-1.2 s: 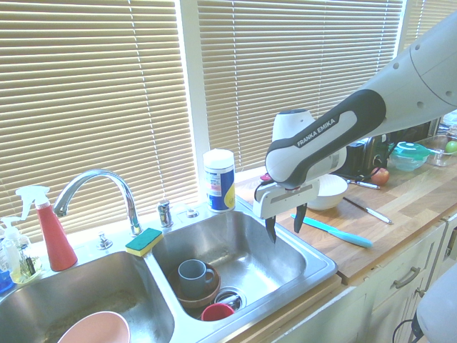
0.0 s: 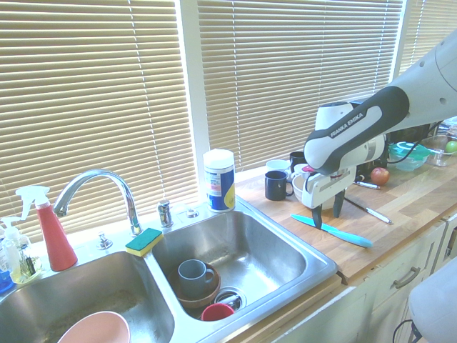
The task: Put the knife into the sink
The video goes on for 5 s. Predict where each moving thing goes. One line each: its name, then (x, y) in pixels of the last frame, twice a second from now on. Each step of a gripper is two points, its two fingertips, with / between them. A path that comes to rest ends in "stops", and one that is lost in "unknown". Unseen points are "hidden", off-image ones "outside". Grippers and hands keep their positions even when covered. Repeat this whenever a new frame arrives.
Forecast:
blue knife: (332, 231) (332, 231) (332, 231) (332, 231) (328, 234) (326, 234) (325, 220) (321, 206) (298, 199) (264, 222) (247, 258)
robot gripper: (319, 229)/(336, 218) (325, 237)/(342, 226) (328, 244)/(345, 232) (326, 241)/(339, 231) (327, 241)/(333, 235) (328, 240)/(333, 236) (326, 225)/(332, 221) (323, 210)/(330, 206) (299, 205)/(307, 201) (264, 228)/(272, 223) (247, 263)/(254, 258)

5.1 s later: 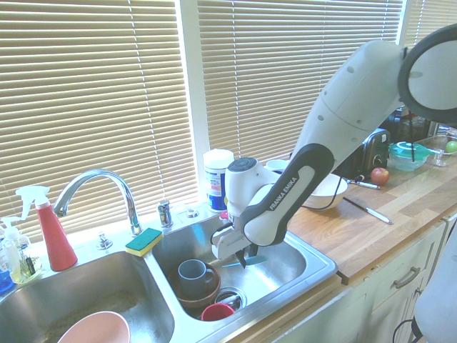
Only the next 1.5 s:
blue knife: (244, 262) (239, 267) (243, 276) (241, 282)
robot gripper: (244, 268)/(252, 262) (240, 274)/(248, 268) (242, 280)/(249, 276) (241, 285)/(252, 280)

